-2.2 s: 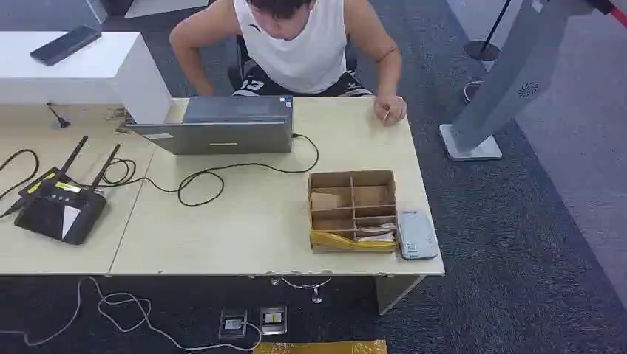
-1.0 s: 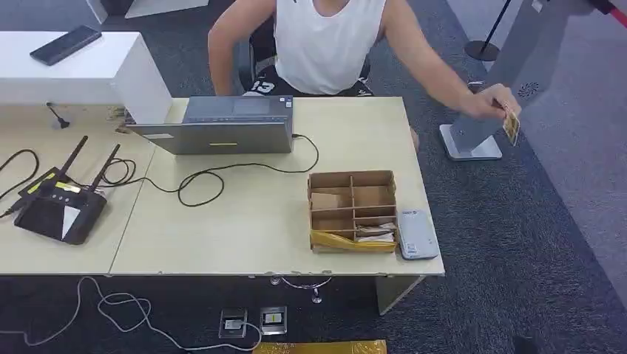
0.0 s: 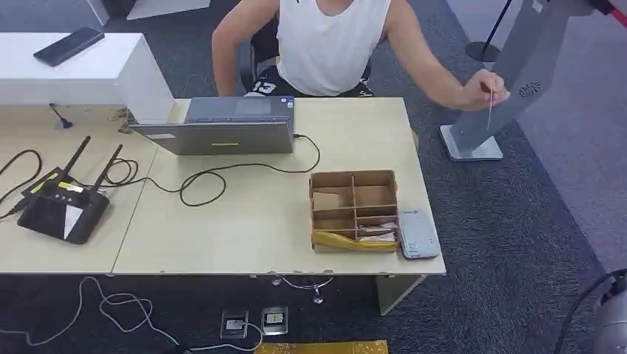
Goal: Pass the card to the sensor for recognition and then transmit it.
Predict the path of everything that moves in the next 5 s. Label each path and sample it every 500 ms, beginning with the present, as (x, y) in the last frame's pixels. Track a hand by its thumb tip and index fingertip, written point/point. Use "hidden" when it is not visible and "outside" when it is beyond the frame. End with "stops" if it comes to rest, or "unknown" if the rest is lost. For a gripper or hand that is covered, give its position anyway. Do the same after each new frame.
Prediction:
small yellow patterned card: (490, 111) (502, 86) (475, 90) (449, 95) (423, 99) (423, 103) (422, 107) (428, 140) (435, 180) (438, 201) (437, 213)
hand (human) on the left: (488, 97) (492, 74) (454, 78) (417, 81) (379, 84) (381, 102) (383, 120) stops
right hand (robot): outside outside outside outside (427, 80)/(427, 36) (427, 90)/(427, 59) (427, 99)/(427, 82) (432, 135)/(433, 122) (438, 178)/(439, 165) (441, 200)/(442, 188) (439, 211)/(438, 201)

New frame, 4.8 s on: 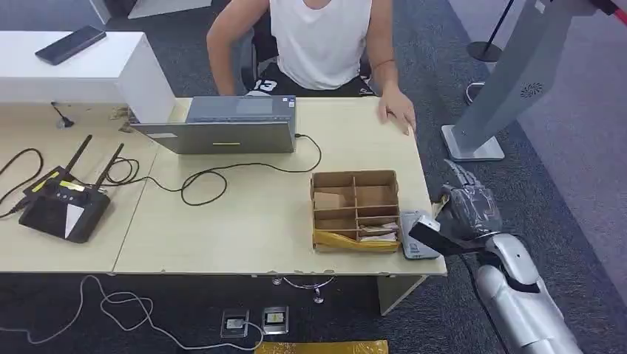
small yellow patterned card: (439, 207) (433, 221) (431, 233) (431, 235) (436, 218) (446, 176) (471, 75) (457, 77) (452, 81) (438, 85) (372, 127)
hand (human) on the left: (383, 122) (383, 122) (383, 123) (382, 122) (384, 115) (392, 100) (417, 71) (450, 79) (444, 84) (434, 87) (374, 117)
right hand (robot): (442, 205)/(444, 194) (434, 220)/(430, 212) (433, 232)/(428, 224) (435, 234)/(430, 226) (440, 218)/(435, 209) (450, 177)/(445, 167) (475, 76)/(471, 65) (460, 77)/(454, 68) (456, 81)/(448, 74) (454, 87)/(444, 68) (454, 98)/(452, 40)

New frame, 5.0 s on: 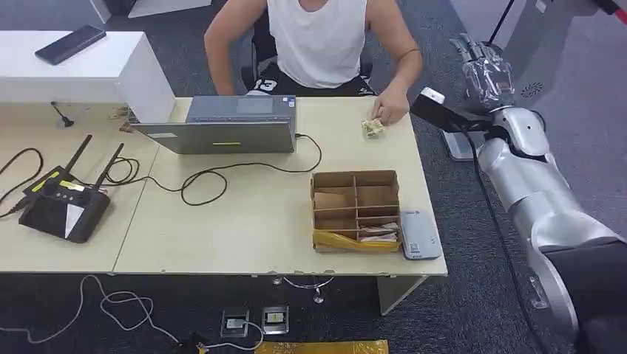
right hand (robot): (454, 98)/(452, 40) (417, 99)/(452, 35) (391, 137)/(427, 72) (382, 166)/(416, 95) (384, 202)/(406, 137) (398, 215)/(407, 155) (403, 227)/(408, 171) (410, 244)/(414, 190) (407, 246)/(411, 192) (396, 242)/(399, 186) (385, 238)/(387, 180)

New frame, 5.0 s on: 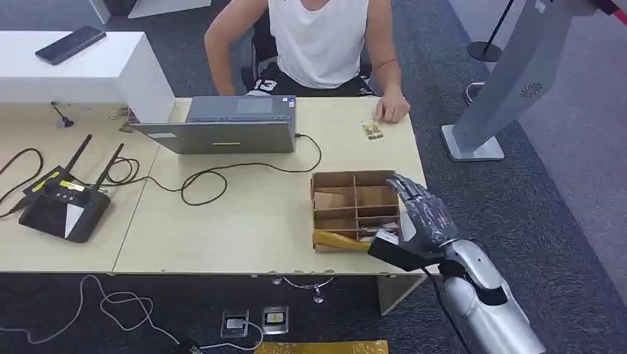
thin beige card: (376, 229) (376, 229) (376, 229) (376, 229) (376, 228) (378, 224) (387, 185) (410, 112) (409, 105) (412, 121) (398, 182)
hand (human) on the left: (378, 118) (378, 118) (378, 118) (378, 118) (378, 118) (378, 118) (385, 95) (392, 80) (399, 100) (409, 118) (407, 179)
right hand (robot): (385, 238)/(387, 180) (381, 239)/(382, 184) (377, 241)/(376, 189) (374, 239)/(372, 200) (374, 234)/(368, 222) (377, 230)/(371, 222) (395, 183)/(389, 174) (419, 112)/(414, 101) (414, 106)/(408, 99) (423, 123)/(417, 72) (487, 90)/(503, 22)

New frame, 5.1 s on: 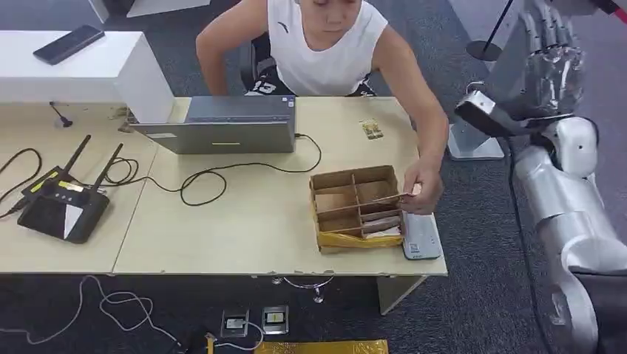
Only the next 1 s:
thin beige card: (394, 197) (381, 223) (381, 227)
hand (human) on the left: (406, 194) (396, 217) (394, 198)

